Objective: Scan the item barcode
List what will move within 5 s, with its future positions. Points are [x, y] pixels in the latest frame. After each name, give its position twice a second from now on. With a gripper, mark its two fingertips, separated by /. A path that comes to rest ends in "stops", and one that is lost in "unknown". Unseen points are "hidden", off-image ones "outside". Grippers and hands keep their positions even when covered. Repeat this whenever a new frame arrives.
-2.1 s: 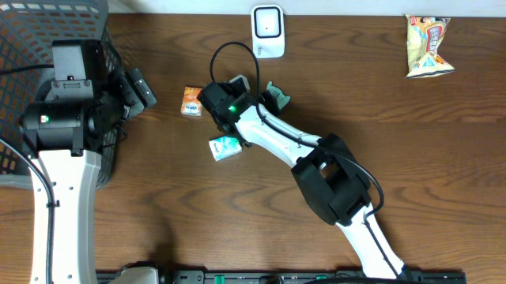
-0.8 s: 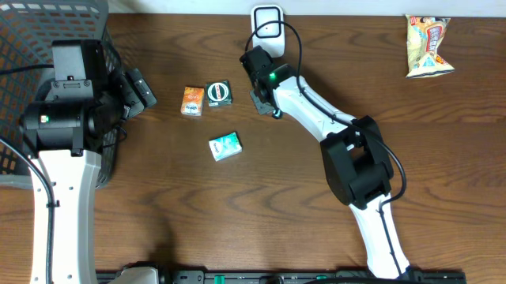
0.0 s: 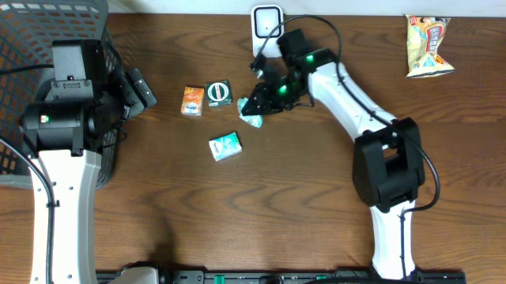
mint green wrapped packet: [251, 112] [263, 129] [306, 117] [309, 117] [309, 117] [299, 112] [293, 108] [292, 109] [291, 109] [300, 112] [309, 113]
robot's right gripper: [245, 112]/[248, 112] [261, 128]/[263, 129] [318, 104]/[324, 109] [335, 117]/[347, 123] [313, 138]/[325, 138] [315, 116]/[327, 115] [287, 96]/[302, 98] [279, 100]/[290, 102] [266, 112]/[282, 110] [278, 114]/[293, 112] [290, 122]/[306, 118]

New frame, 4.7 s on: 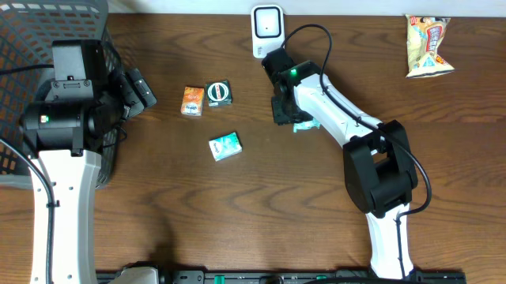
mint green wrapped packet: [306, 113] [311, 114] [311, 114] [311, 114] [312, 113] [313, 111] [313, 105] [318, 104] stops
robot's right gripper: [287, 119]/[302, 117] [288, 116]/[306, 112] [272, 100]/[294, 98] [280, 119]/[280, 119] [297, 122]/[297, 122] [299, 121]/[299, 121] [321, 127]/[321, 127] [340, 111]/[344, 112] [335, 102]/[348, 103] [337, 86]/[367, 90] [340, 80]/[376, 84]

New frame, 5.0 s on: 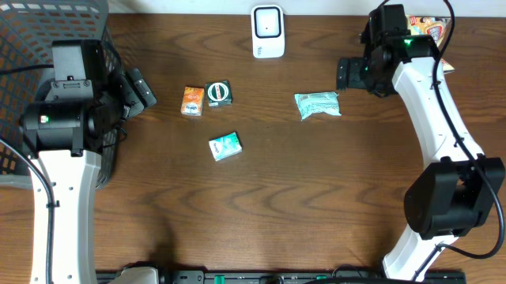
mint green wrapped packet: [318, 104] [318, 104] [318, 104] [314, 105] [306, 106] [300, 106] [300, 106] [299, 106] [295, 105] [291, 99] [293, 82]
robot's right gripper: [340, 80]/[376, 84] [324, 94]/[353, 96] [328, 97]/[349, 102] [321, 101]/[330, 106] [322, 102]/[322, 102] [321, 92]/[335, 100] [303, 104]/[324, 112] [299, 103]/[318, 113] [303, 105]/[304, 106] [304, 93]/[304, 93] [309, 61]/[309, 61]

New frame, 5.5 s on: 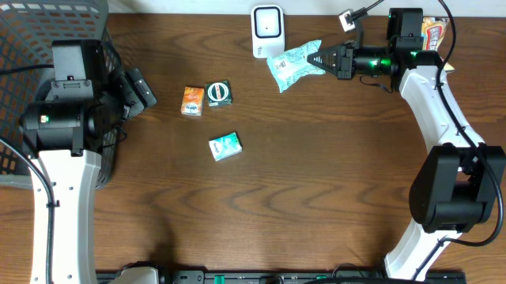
mint green wrapped packet: [296, 65] [292, 67] [290, 68] [287, 70] [284, 74] [284, 79] hidden [307, 107] [300, 117] [298, 119] [288, 88]
robot's right gripper: [310, 58]/[310, 58] [303, 60]/[303, 60] [302, 62]/[302, 62] [301, 63]/[301, 63] [299, 65]/[299, 65] [294, 74]/[294, 74] [303, 78]/[303, 78] [294, 115]/[303, 106] [278, 106]/[313, 100] [290, 119]/[307, 122] [293, 108]/[293, 109]

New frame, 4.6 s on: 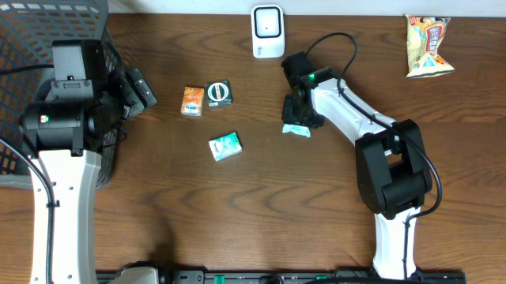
mint green wrapped packet: [298, 119] [285, 80] [267, 24] [268, 19] [327, 30] [398, 61] [403, 60] stops
robot's right gripper: [292, 120]/[304, 122] [289, 93]/[289, 93] [262, 18]/[263, 18] [267, 28]/[267, 28] [291, 31]/[291, 31] [393, 50]/[417, 51] [341, 65]/[372, 69] [253, 106]/[276, 101] [216, 136]/[240, 122] [216, 138]/[240, 124] [213, 138]/[241, 122]

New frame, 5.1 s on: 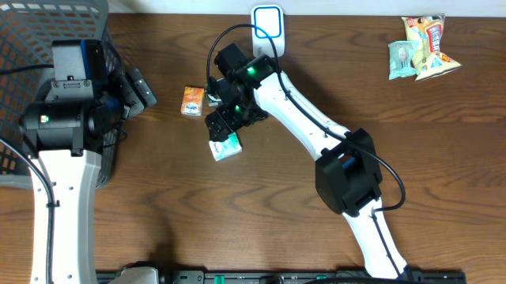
robot's right gripper: [213, 138]/[241, 122] [213, 139]/[241, 122] [221, 133]/[250, 117] [245, 108]/[274, 103] [231, 131]/[245, 126] [240, 157]/[255, 151] [240, 160]/[247, 158] [251, 105]/[262, 105] [228, 146]/[243, 148] [224, 140]/[236, 143] [228, 129]/[241, 132]

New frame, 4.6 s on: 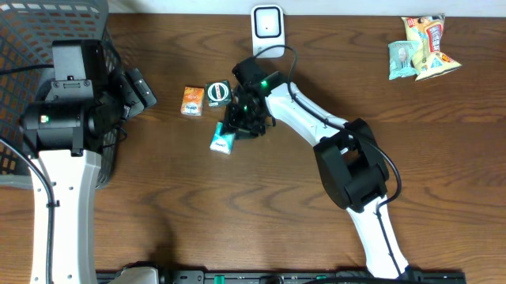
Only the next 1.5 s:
robot's right gripper: [222, 133]/[233, 136] [228, 132]/[241, 134] [219, 144]/[229, 143] [228, 142]/[228, 142]

